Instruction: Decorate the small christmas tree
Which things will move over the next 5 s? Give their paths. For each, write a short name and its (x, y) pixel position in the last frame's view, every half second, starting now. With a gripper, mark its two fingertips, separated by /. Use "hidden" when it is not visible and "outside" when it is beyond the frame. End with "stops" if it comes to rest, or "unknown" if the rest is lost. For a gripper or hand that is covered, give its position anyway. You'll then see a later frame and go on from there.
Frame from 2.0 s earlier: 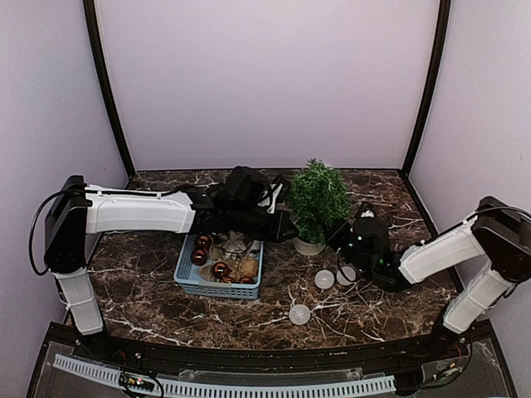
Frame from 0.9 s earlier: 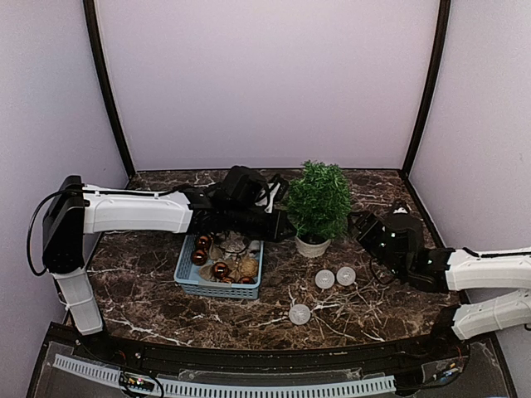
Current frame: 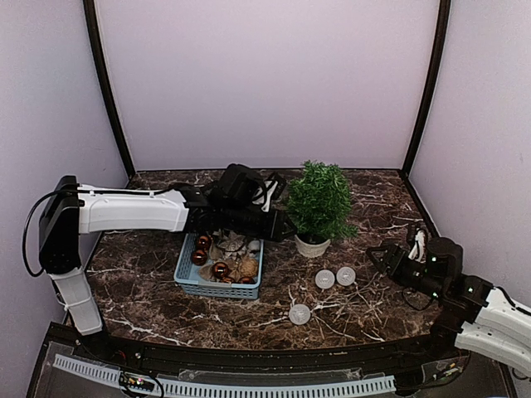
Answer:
white ball string lights: (325, 290) (325, 290) (325, 289) (326, 284) (323, 281) (322, 280) (320, 280) (311, 282) (296, 286) stops
robot's left gripper: (285, 230)/(296, 231) (261, 217)/(283, 220) (249, 224)/(266, 227) (274, 238)/(289, 248) (302, 267)/(319, 287) (325, 265)/(338, 281) (334, 268)/(337, 272) (322, 255)/(322, 255) (305, 257)/(306, 257) stops
robot's right gripper: (368, 250)/(380, 260) (361, 264)/(374, 272) (361, 274)/(362, 274) (345, 252)/(345, 252) (328, 248)/(329, 249) (327, 245)/(327, 246) (327, 243)/(327, 243) (330, 235)/(339, 244) (324, 272)/(333, 272) (305, 288)/(316, 284) (302, 286)/(303, 286)

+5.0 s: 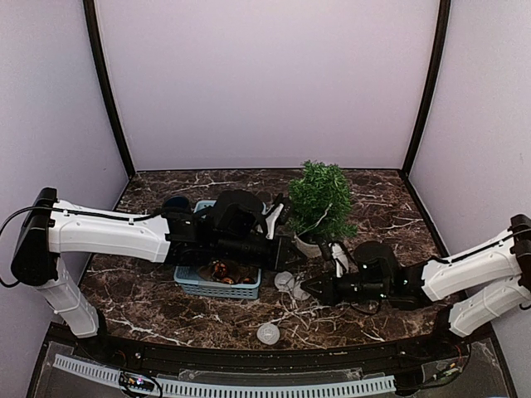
white ball string lights: (296, 286) (308, 278) (323, 279) (322, 283) (319, 282) (319, 282) (319, 282) (318, 280) (320, 275) (319, 264) (319, 255)
robot's left gripper: (304, 260)/(305, 260) (284, 240)/(284, 240) (273, 238)/(274, 238) (269, 241)/(269, 241) (272, 245)/(272, 245) (274, 245)/(274, 245) (273, 244)/(274, 244) (264, 235)/(265, 234) (276, 221)/(277, 221) (256, 221)/(271, 216) (249, 195)/(267, 202)
robot's right gripper: (302, 286)/(303, 286) (342, 252)/(342, 252) (394, 244)/(394, 244) (378, 262)/(394, 268) (348, 249)/(367, 252) (294, 277)/(309, 272) (294, 281)/(296, 280) (323, 256)/(323, 256) (334, 225)/(334, 225) (342, 181)/(342, 181) (335, 183)/(335, 183)

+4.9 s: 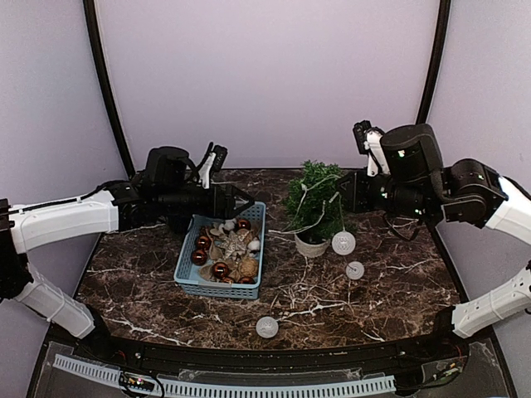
white ball string lights: (320, 255) (317, 256) (315, 257) (307, 261) (302, 267) (302, 267) (301, 267) (301, 260) (314, 244) (321, 229) (322, 215)
robot's left gripper: (236, 200)/(255, 202) (290, 210)/(302, 223) (301, 204)/(304, 207) (293, 204)/(294, 204) (290, 200)/(291, 200) (291, 205)/(292, 205) (292, 202)/(292, 203) (284, 196)/(284, 197) (282, 202)/(282, 202) (285, 179)/(285, 179) (287, 170)/(287, 170)
robot's right gripper: (337, 183)/(338, 183) (326, 185)/(326, 185) (320, 192)/(320, 192) (326, 207)/(346, 206) (334, 251)/(351, 249) (303, 263)/(316, 258) (286, 256)/(294, 253) (303, 239)/(303, 239) (363, 205)/(363, 205) (369, 165)/(369, 165) (367, 153)/(367, 153)

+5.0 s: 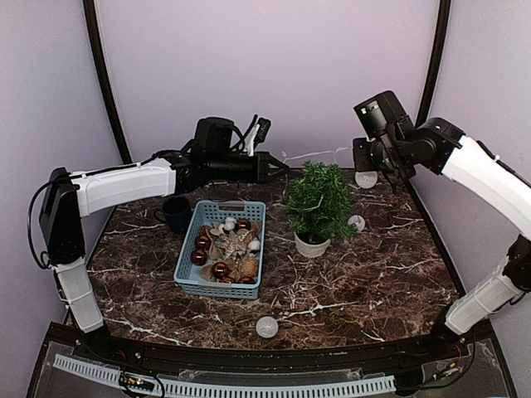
white ball string lights: (322, 215) (320, 216) (320, 223) (323, 230) (323, 236) (321, 244) (320, 247) (319, 247) (318, 247) (310, 253) (306, 260)
robot's left gripper: (286, 170)/(287, 170) (290, 171)/(291, 171) (289, 183)/(295, 182) (262, 166)/(281, 169) (252, 186)/(272, 195) (295, 252)/(310, 268) (329, 270)/(342, 285) (334, 274)/(345, 287) (338, 278)/(338, 279) (312, 265)/(313, 266) (271, 258)/(287, 272)
robot's right gripper: (367, 153)/(368, 153) (362, 158)/(363, 158) (365, 182)/(365, 182) (374, 197)/(374, 196) (369, 213)/(370, 213) (358, 225)/(358, 225) (356, 225)/(356, 225) (354, 222)/(354, 222) (352, 221)/(352, 221) (353, 216)/(353, 216) (347, 220)/(348, 220)

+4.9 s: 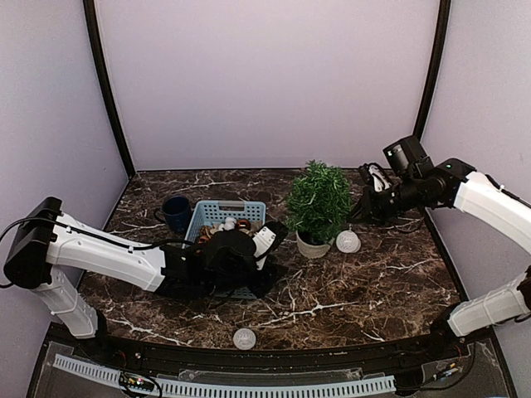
white ball string lights: (305, 260) (307, 261) (310, 262) (312, 261) (311, 263) (308, 269) (300, 271) (291, 265) (284, 260) (279, 254) (278, 253)
robot's left gripper: (274, 259)/(287, 270) (307, 249)/(326, 266) (330, 268)/(344, 278) (335, 277)/(348, 284) (342, 283)/(342, 283) (332, 277)/(333, 278) (305, 272)/(305, 272) (277, 243)/(277, 244) (250, 216)/(251, 216) (233, 203)/(234, 203) (238, 207)/(239, 207)
robot's right gripper: (348, 220)/(348, 220) (346, 216)/(347, 216) (349, 218)/(349, 218) (350, 217)/(350, 217) (350, 217)/(350, 217) (353, 215)/(353, 215) (355, 215)/(355, 215) (352, 219)/(352, 219) (341, 218)/(342, 218) (329, 215)/(329, 215) (329, 211)/(337, 217)

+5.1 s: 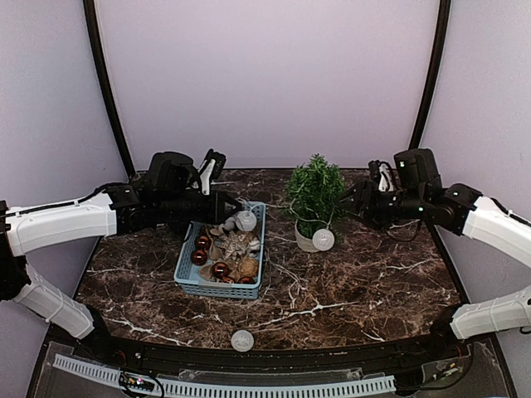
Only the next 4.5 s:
white ball string lights: (278, 254) (278, 254) (277, 252) (277, 253) (277, 251) (278, 250) (287, 251) (293, 259) (295, 261) (298, 262)
robot's left gripper: (240, 207)/(240, 207) (241, 205)/(242, 205) (239, 195)/(239, 195) (239, 198)/(239, 198) (238, 197)/(239, 197) (239, 195)/(239, 195) (247, 198)/(257, 196) (243, 214)/(257, 226) (274, 232)/(291, 251) (285, 233)/(298, 242)
robot's right gripper: (335, 203)/(349, 214) (314, 226)/(326, 223) (253, 260)/(272, 249) (254, 250)/(266, 244) (263, 243)/(263, 243) (297, 221)/(297, 221) (330, 196)/(330, 196) stops

